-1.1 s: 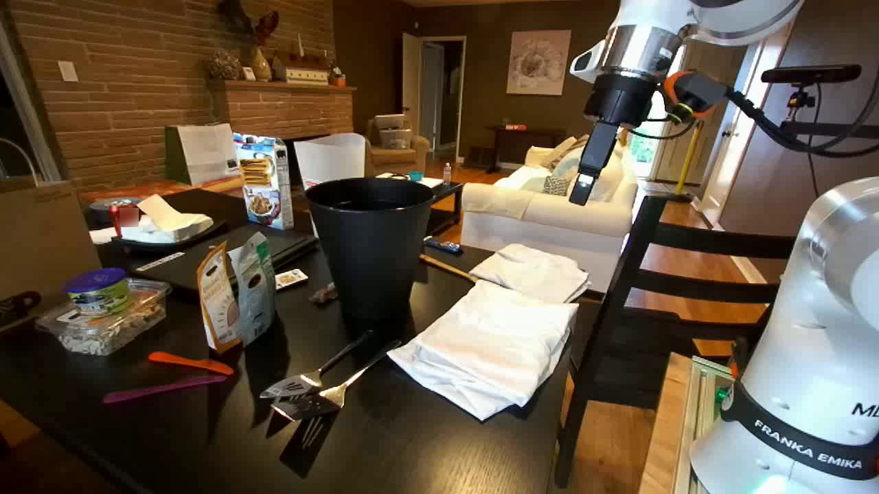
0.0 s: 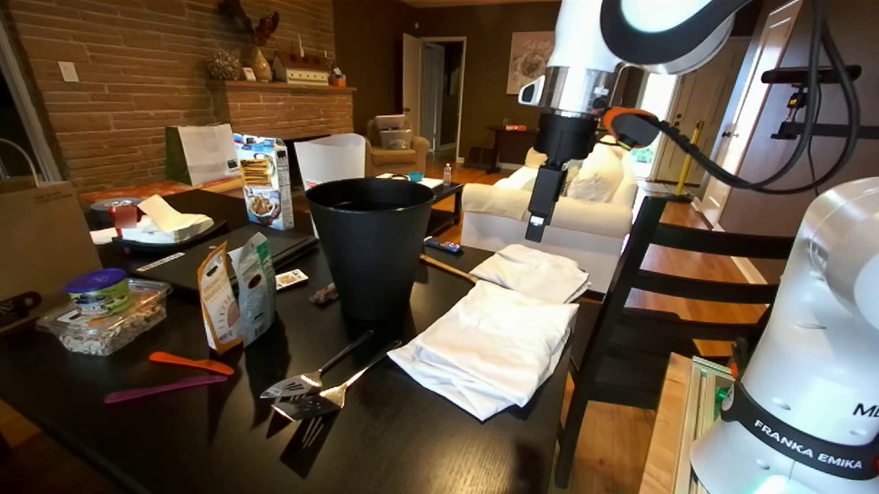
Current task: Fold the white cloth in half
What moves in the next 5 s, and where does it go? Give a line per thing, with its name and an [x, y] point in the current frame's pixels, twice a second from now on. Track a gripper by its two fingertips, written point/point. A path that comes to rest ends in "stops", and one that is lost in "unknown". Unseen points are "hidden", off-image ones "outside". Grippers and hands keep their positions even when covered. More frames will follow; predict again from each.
gripper: [544, 222]/[534, 238] [490, 273]/[474, 303] [490, 335]/[476, 376] [496, 347]/[483, 388] [484, 350]/[467, 391] [475, 356]/[458, 397] [471, 368]/[454, 409] [465, 376]/[454, 402] [458, 384]/[456, 388] [438, 391]/[438, 391] [422, 366]/[422, 366]

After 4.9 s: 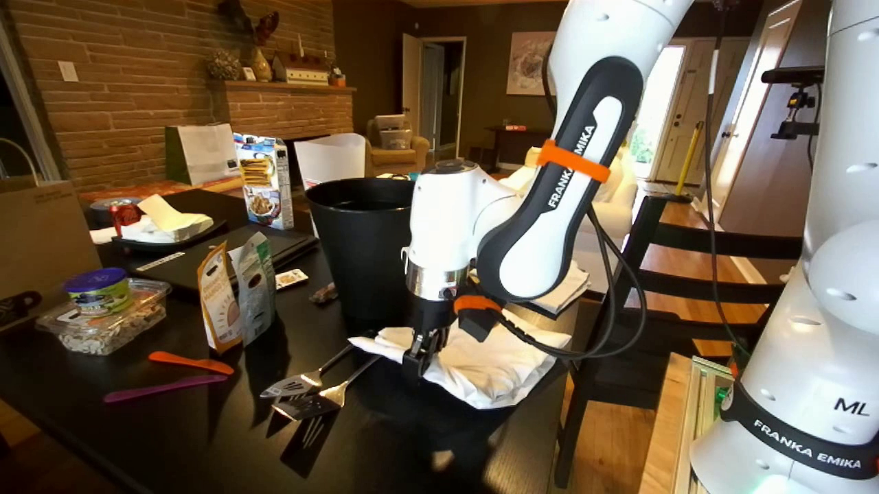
white cloth: [477, 357] [478, 342] [480, 328] [494, 323] [510, 325] [521, 327] [531, 329] [536, 334] stops
gripper: [425, 376]/[425, 376] [426, 336]/[426, 336] [456, 297]/[456, 297] [501, 300]/[501, 300] [520, 301]/[520, 301] [534, 297]/[534, 297] [549, 303]/[549, 303] [558, 308]/[550, 315] [546, 285]/[524, 302] [540, 277]/[514, 299] [527, 251]/[499, 271]

